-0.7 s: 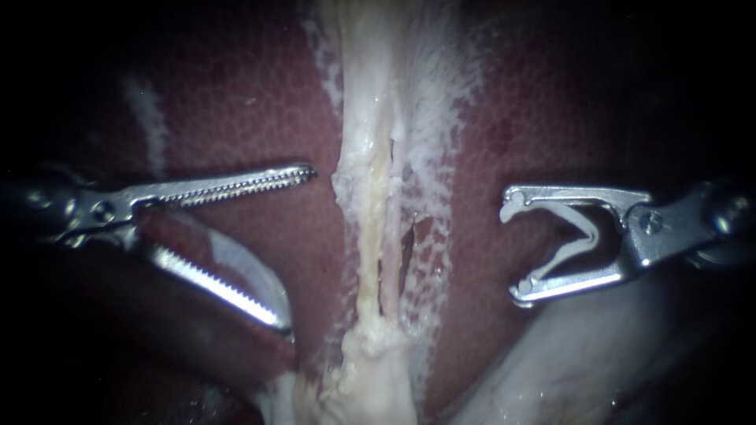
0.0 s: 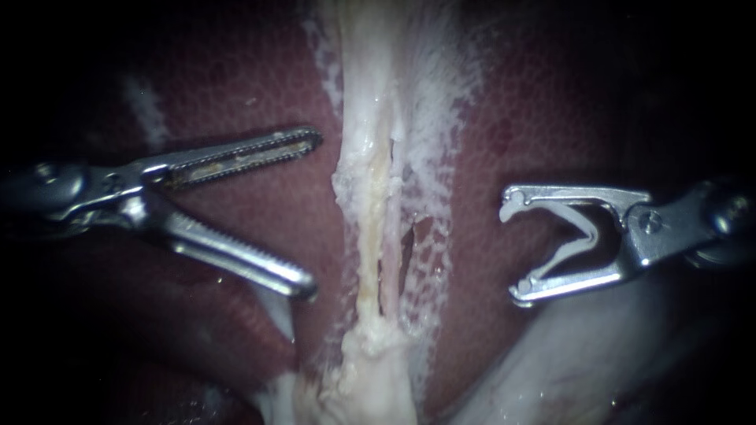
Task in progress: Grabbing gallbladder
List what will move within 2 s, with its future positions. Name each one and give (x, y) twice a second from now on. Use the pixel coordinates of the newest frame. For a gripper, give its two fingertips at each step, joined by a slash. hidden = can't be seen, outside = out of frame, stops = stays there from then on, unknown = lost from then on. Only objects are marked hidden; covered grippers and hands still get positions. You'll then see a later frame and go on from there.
left gripper: (319, 138)/(313, 290) (337, 149)/(345, 269) (356, 166)/(370, 236) (370, 182)/(374, 188) (365, 178)/(370, 184)

